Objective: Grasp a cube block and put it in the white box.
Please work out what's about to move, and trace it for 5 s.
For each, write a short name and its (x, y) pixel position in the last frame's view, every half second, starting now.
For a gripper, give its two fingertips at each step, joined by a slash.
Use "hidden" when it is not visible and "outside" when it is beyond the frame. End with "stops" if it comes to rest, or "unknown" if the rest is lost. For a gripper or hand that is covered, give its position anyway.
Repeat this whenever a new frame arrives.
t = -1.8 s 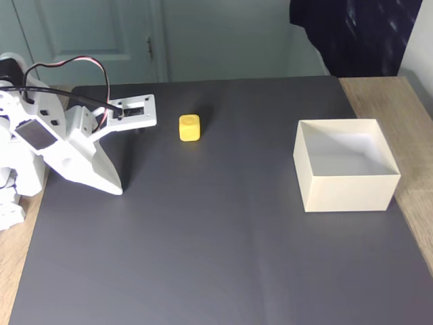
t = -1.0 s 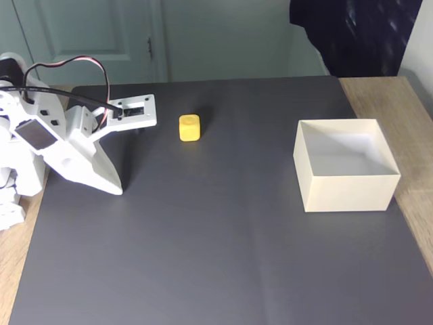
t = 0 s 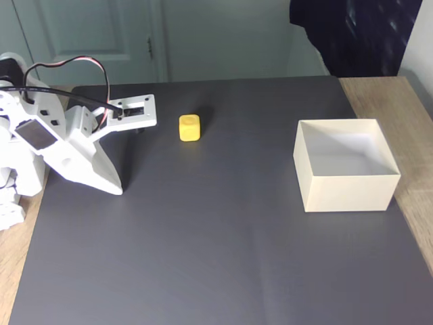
gripper: (119, 180)/(119, 180) (119, 180)/(119, 180) (119, 180)/(119, 180) (119, 180)/(119, 180) (118, 175)/(118, 175) (138, 147)/(138, 147) (180, 96)/(180, 96) (187, 104)/(187, 104) (189, 117)/(201, 118) (196, 133)/(217, 137) (194, 134)/(215, 136)

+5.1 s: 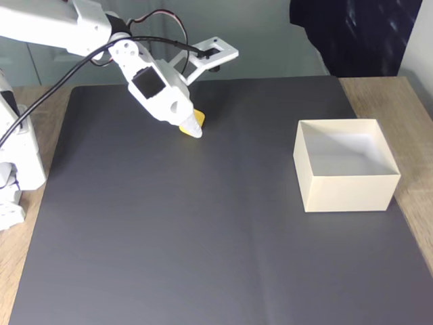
yellow cube: (192, 123) (194, 123) (201, 123) (204, 123) (203, 123) (203, 124) (208, 118) (216, 109) (230, 87) (273, 12) (318, 57)
gripper: (193, 134)/(213, 137) (196, 131)/(215, 133) (200, 125)/(205, 126) (201, 119)/(207, 120) (218, 110)/(238, 111) (216, 127)/(240, 130) (213, 127)/(225, 129) (213, 126)/(223, 128) (232, 79)/(242, 79) outside (324, 30)/(332, 28)

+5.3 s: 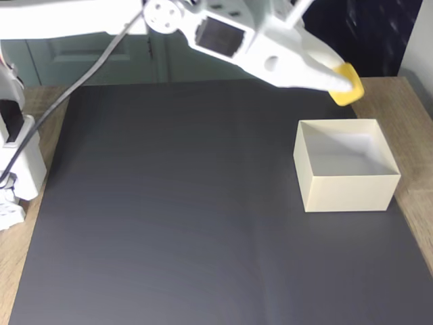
yellow cube: (345, 84) (352, 113) (354, 117) (350, 146) (342, 173) stops
gripper: (347, 64)/(356, 64) (360, 102)/(370, 103) (362, 106)/(372, 107) (366, 110)/(394, 115) (342, 98)/(347, 99) (267, 72)/(267, 72) (211, 89)/(211, 89) (183, 108)/(183, 108) (172, 121)/(172, 121) (145, 163)/(145, 163) (120, 179)/(120, 179)

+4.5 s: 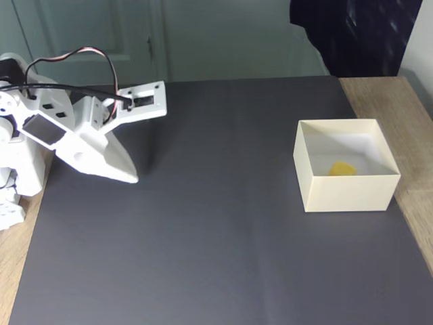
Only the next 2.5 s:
gripper: (145, 163)/(145, 163) (120, 179)/(120, 179) stops

